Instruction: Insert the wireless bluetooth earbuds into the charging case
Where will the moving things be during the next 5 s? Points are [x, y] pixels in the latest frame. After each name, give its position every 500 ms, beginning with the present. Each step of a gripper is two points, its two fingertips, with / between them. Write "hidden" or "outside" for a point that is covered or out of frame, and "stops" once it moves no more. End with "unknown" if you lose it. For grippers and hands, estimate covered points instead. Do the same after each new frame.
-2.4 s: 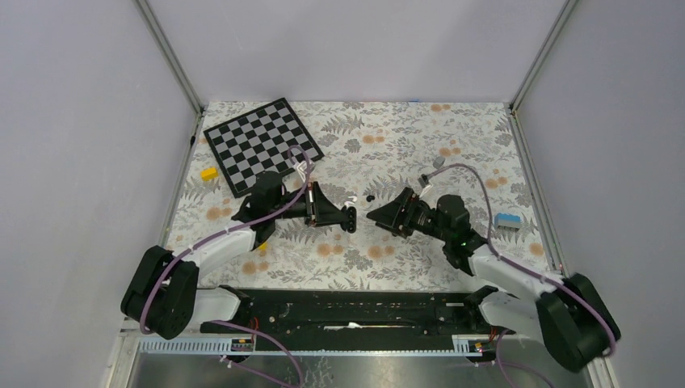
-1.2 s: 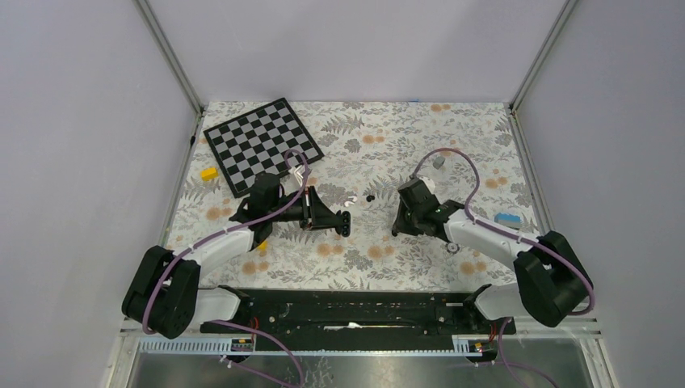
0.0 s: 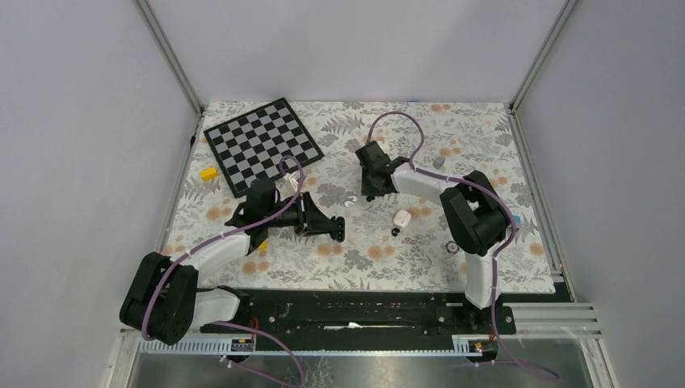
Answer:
first black earbud: [370, 197] [370, 199] [373, 204] hidden hidden [382, 208] [383, 209] [384, 210] [379, 211] [372, 212] [366, 213]
robot's right gripper: [366, 193]/[370, 193] [366, 195]/[371, 195] [371, 200]/[376, 200] [377, 209]/[381, 209] [383, 219]/[389, 220] [385, 218]/[392, 218] [386, 203]/[392, 203] [385, 206]/[391, 206] [382, 208]/[386, 208] [387, 212]/[387, 212] [370, 207]/[370, 207]

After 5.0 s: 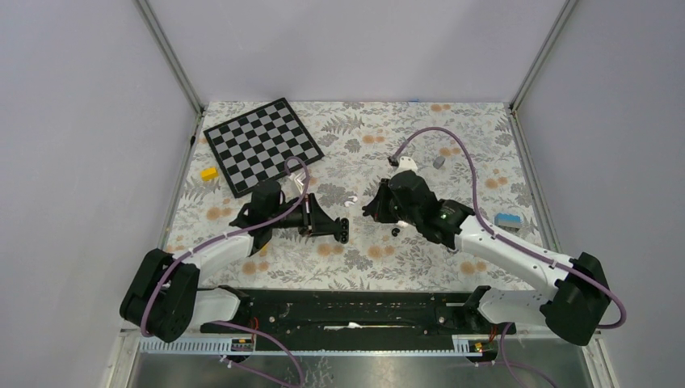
first black earbud: [365, 213] [354, 218] [349, 220] [348, 221] hidden hidden hidden hidden hidden hidden [347, 224]
robot's right gripper: [368, 208]/[368, 208] [357, 214]/[357, 214] [352, 217]/[352, 217] [352, 214]/[352, 214] [350, 217]/[350, 217] [350, 216]/[350, 216] [349, 217]/[349, 217] [349, 218]/[349, 218] [347, 216]/[352, 216] [349, 208]/[356, 208] [403, 231]/[412, 233]

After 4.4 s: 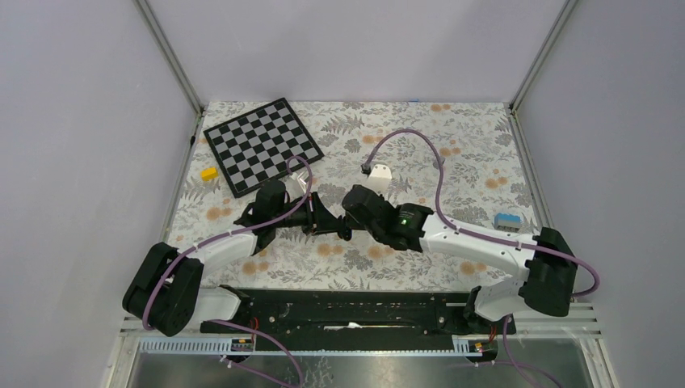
robot's right gripper: [347, 211]/[352, 211] [398, 215]/[406, 217] [398, 235]/[401, 236] [391, 227]/[393, 227] [393, 227]/[395, 228] [394, 224]/[398, 225] [394, 222]/[398, 222] [399, 224]/[403, 225] [399, 231]/[401, 232] [402, 243]/[406, 243] [399, 238]/[413, 237]

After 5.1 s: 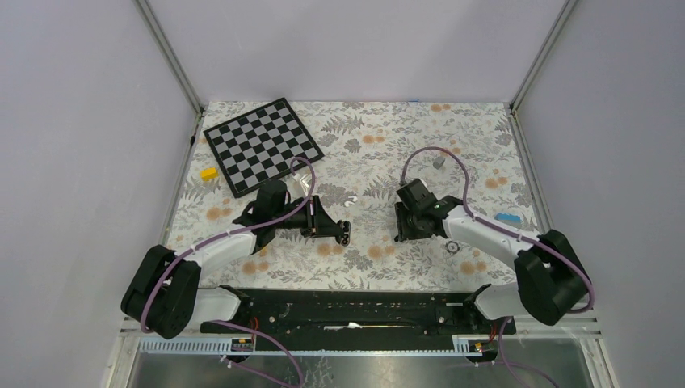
second black earbud: [397, 239] [397, 240] [397, 241] [392, 238] [377, 235] [369, 239] [369, 239] [362, 247] stops
robot's right gripper: [400, 236]/[412, 235] [398, 234]/[405, 233] [394, 239]/[399, 238] [392, 232]/[396, 232] [375, 234]/[382, 237] [378, 236]/[385, 238] [373, 229]/[376, 228] [371, 246]/[373, 245] [366, 244]/[370, 243] stops

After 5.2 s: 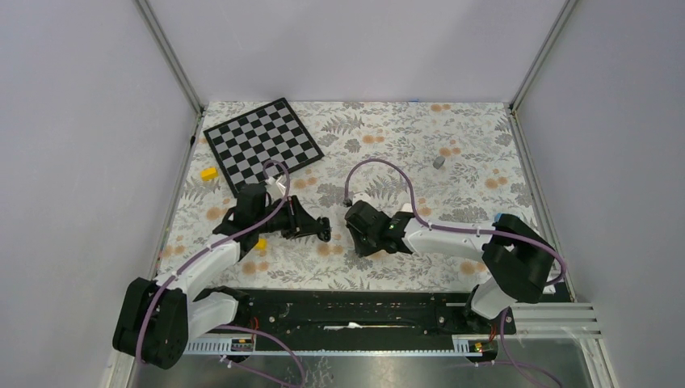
second black earbud: [360, 250] [362, 244] [365, 238] [367, 233] [367, 233] [367, 233] hidden [361, 238] [361, 234] [362, 226] [362, 225]
robot's right gripper: [357, 249]/[361, 247] [350, 258]/[354, 257] [357, 249]/[362, 248] [370, 237]/[375, 236] [371, 237]/[378, 237] [369, 236]/[375, 236] [369, 231]/[373, 232] [363, 231]/[365, 230] [368, 246]/[373, 242] [363, 232]/[371, 231] [368, 214]/[375, 213]

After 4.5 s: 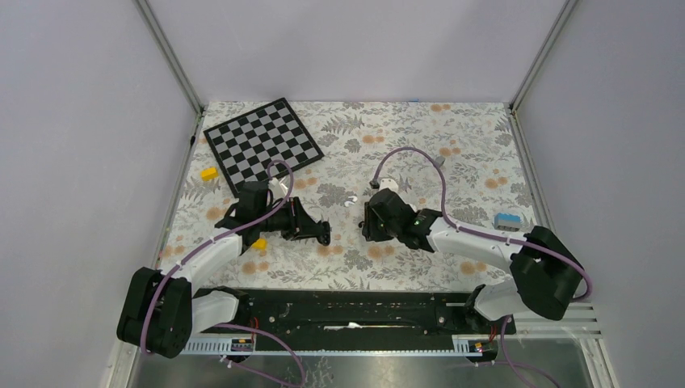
black charging case: [323, 233] [323, 233] [323, 233] [323, 233] [323, 233] [323, 234] [334, 242] [340, 234] [338, 239] stops
first black earbud: [326, 227] [326, 227] [326, 227] [326, 227] [326, 227] [326, 228] [339, 236] [344, 230] [343, 234] stops
robot's left gripper: [321, 233]/[324, 231] [321, 233]/[324, 231] [321, 233]/[324, 231] [321, 233]/[324, 231] [321, 233]/[324, 231] [321, 233]/[324, 231] [333, 241]/[335, 239] [339, 233]/[342, 232] [336, 242]/[339, 240] stops
robot's right gripper: [363, 232]/[371, 231] [367, 215]/[373, 214] [363, 221]/[368, 220] [363, 226]/[368, 225] [361, 232]/[365, 231] [364, 236]/[365, 235] [366, 224]/[367, 223] [362, 234]/[363, 233] [346, 241]/[346, 240] [343, 245]/[343, 244] [340, 252]/[339, 251]

